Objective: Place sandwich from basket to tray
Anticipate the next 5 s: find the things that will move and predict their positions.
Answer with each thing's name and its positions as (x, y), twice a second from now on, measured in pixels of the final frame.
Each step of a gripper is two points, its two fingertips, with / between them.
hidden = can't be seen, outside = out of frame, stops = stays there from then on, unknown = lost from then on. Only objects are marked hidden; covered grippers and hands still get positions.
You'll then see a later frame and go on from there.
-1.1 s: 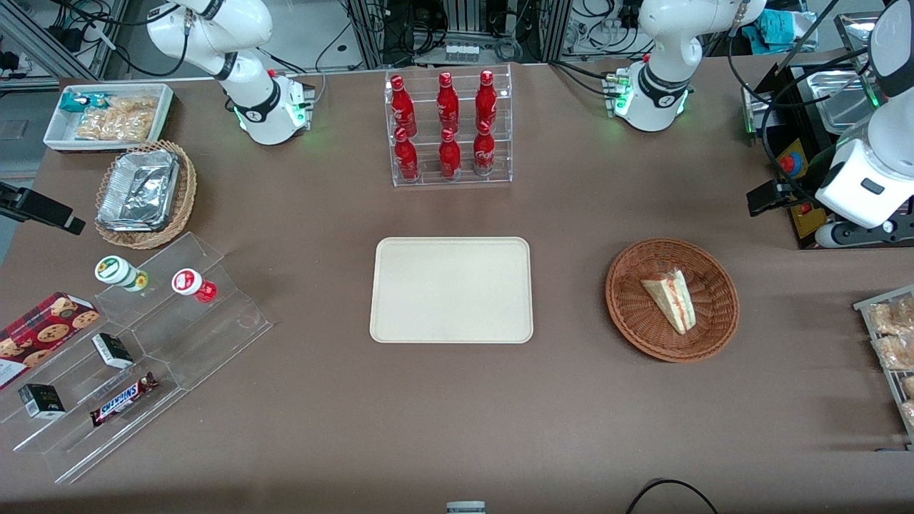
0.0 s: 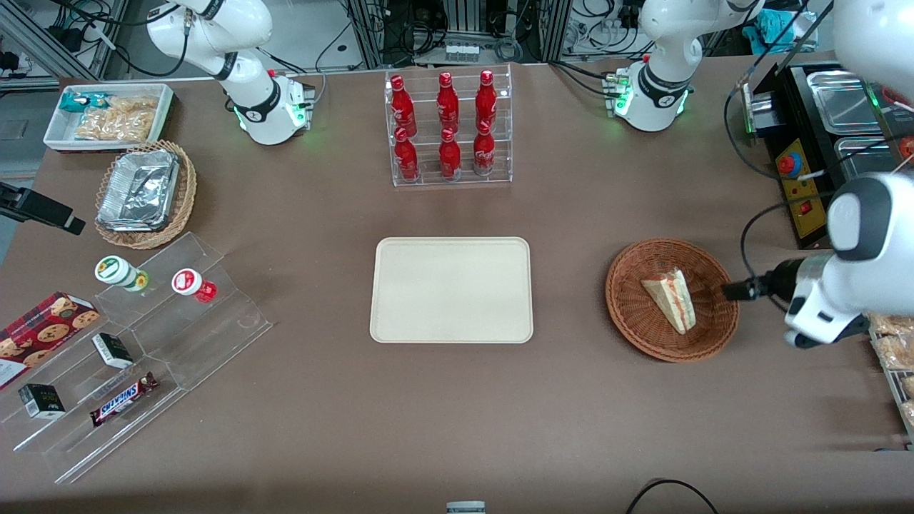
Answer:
triangular sandwich: (671, 300) (671, 300) (671, 300) (670, 300) (668, 300) (643, 290) hidden hidden hidden (460, 273) (460, 273)
gripper: (723, 290)/(764, 277) (697, 312)/(730, 294) (667, 315)/(699, 297) (660, 312)/(688, 295) (667, 304)/(675, 300) (644, 296)/(651, 294) (513, 259)/(522, 258) (456, 262)/(467, 261) (451, 268)/(476, 266) (493, 286)/(534, 277) (647, 265)/(699, 258)

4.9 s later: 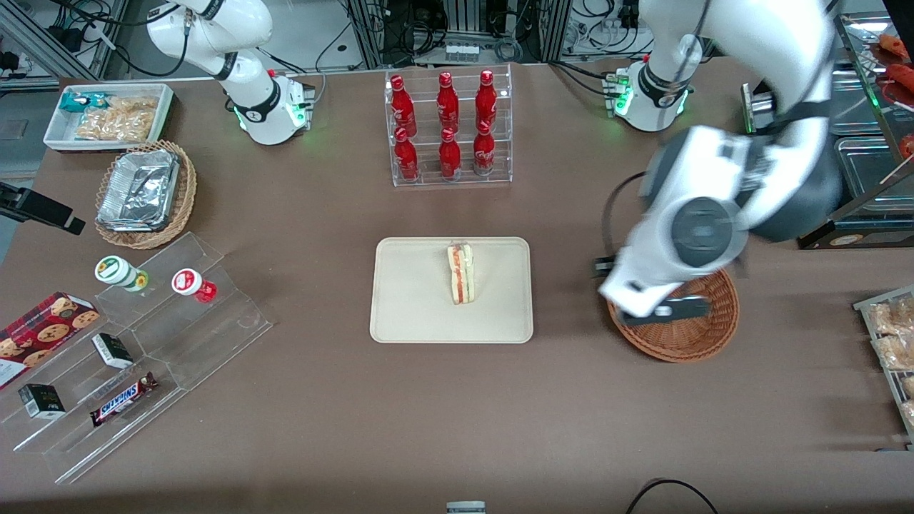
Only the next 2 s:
gripper: (606, 271)/(656, 263) (739, 248)/(794, 238) (774, 230)/(833, 221) (754, 214)/(813, 205) (756, 204)/(815, 193)

